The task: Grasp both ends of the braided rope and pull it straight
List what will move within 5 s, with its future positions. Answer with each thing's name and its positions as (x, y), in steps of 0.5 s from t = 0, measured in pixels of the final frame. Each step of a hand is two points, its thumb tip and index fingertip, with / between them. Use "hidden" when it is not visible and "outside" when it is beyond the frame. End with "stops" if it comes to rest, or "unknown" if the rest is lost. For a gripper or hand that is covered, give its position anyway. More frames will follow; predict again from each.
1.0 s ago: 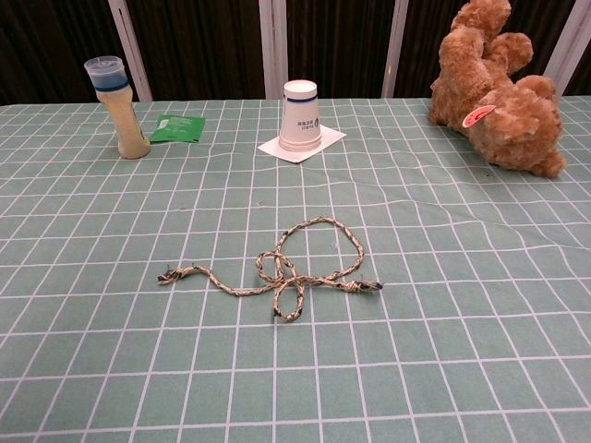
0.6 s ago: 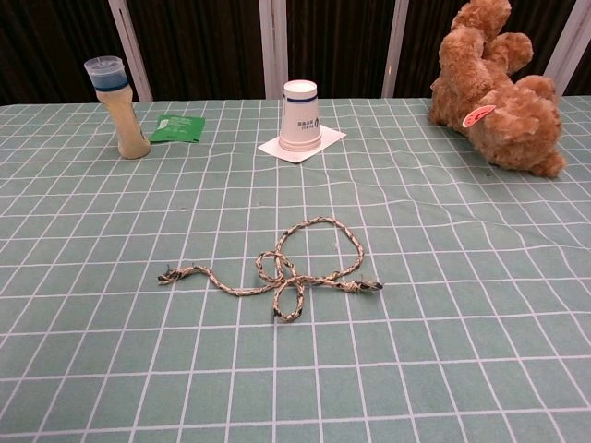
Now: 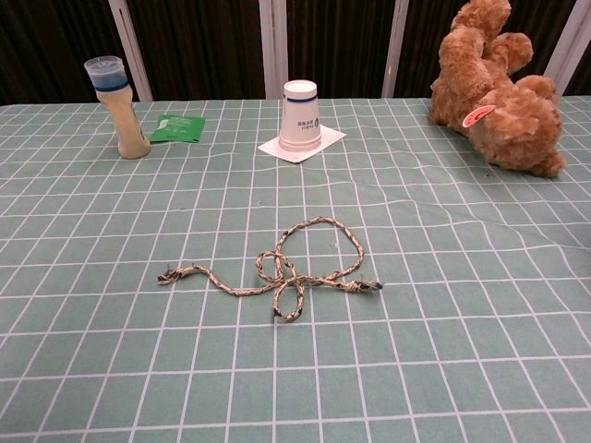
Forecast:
braided rope: (283, 270) (283, 270) (283, 270) (283, 270) (283, 270) (283, 271) (287, 270) (293, 267) (297, 265) (304, 262) (309, 261)
left robot hand: outside outside outside outside outside outside outside outside (52, 225)/(70, 189) (146, 254)/(155, 233) (178, 273)/(184, 256)
right robot hand: outside (478, 234)/(459, 192) (388, 277)/(379, 244) (362, 293)/(359, 269) (356, 294)/(357, 280) (356, 294)/(358, 283) (368, 282)/(369, 274) (389, 262)/(389, 253) (399, 253)/(400, 246) (414, 244)/(416, 237) (423, 239)/(425, 233)

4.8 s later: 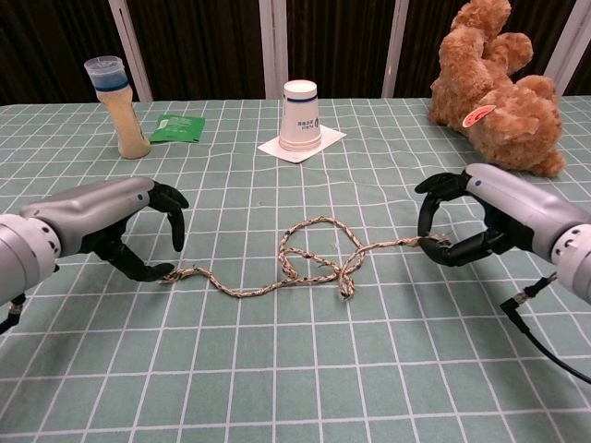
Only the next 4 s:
braided rope: (307, 261) (310, 260) (311, 259) (319, 250) (308, 234) (299, 244) (297, 244) (297, 260) (297, 272)
left robot hand: (172, 268)/(178, 249) (187, 281)/(192, 267) (187, 275)/(189, 265) (163, 250)/(165, 242) (58, 189)/(59, 180) outside outside outside outside
right robot hand: (421, 241)/(423, 234) (427, 237)/(428, 230) (428, 234)/(430, 227) (462, 217)/(463, 210) outside outside outside outside outside

